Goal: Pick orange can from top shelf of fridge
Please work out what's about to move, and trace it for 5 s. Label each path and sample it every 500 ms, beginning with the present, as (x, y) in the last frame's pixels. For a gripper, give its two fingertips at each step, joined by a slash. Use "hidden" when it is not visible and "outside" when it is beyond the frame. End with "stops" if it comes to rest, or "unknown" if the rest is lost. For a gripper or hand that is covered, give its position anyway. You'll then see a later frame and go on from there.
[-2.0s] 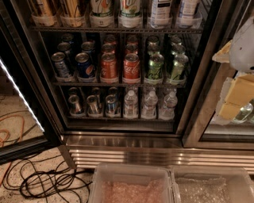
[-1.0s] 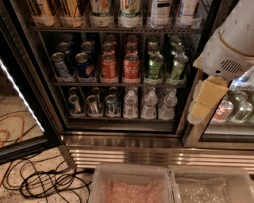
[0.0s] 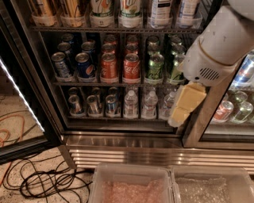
robot gripper: (173, 124)/(178, 69) (146, 116)/(167, 61) (123, 103)/(150, 50) (116, 100)/(145, 49) (98, 93)/(129, 45) (81, 86)/(113, 42) (79, 84)/(110, 41) (64, 75)/(95, 35) (61, 69)/(90, 32) (54, 65)/(83, 29) (54, 52)/(83, 21)

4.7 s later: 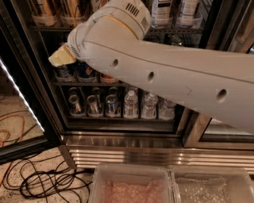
robot gripper: (51, 61)/(81, 26) (55, 47)/(84, 19) (57, 37)/(86, 13) (52, 33)/(85, 12) (49, 29)/(84, 11) (50, 25)/(83, 10) (58, 20)/(83, 10) (58, 18)/(83, 9) (58, 15)/(83, 8) (57, 11)/(83, 6) (56, 8)/(83, 4)

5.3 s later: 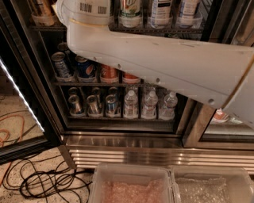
orange can: hidden hidden hidden hidden hidden hidden (73, 8) (72, 6) (70, 4) (68, 3) (64, 3)
robot gripper: (55, 6)/(83, 2) (57, 2)/(82, 1) outside outside outside outside (60, 1)/(81, 0) (61, 1)/(81, 0) outside outside outside

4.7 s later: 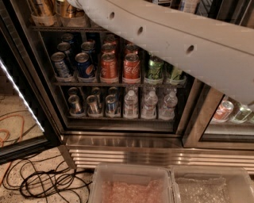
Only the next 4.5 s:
orange can: (67, 2) (62, 3) (62, 11) (64, 22) (66, 32) (68, 46) (70, 61) (84, 96) (101, 128) (112, 147)
robot gripper: outside outside outside outside (50, 17)/(72, 14) (53, 30)/(74, 27) (56, 43)/(77, 40) (73, 79)/(91, 79) (92, 111)/(109, 113) (105, 130)/(121, 133)

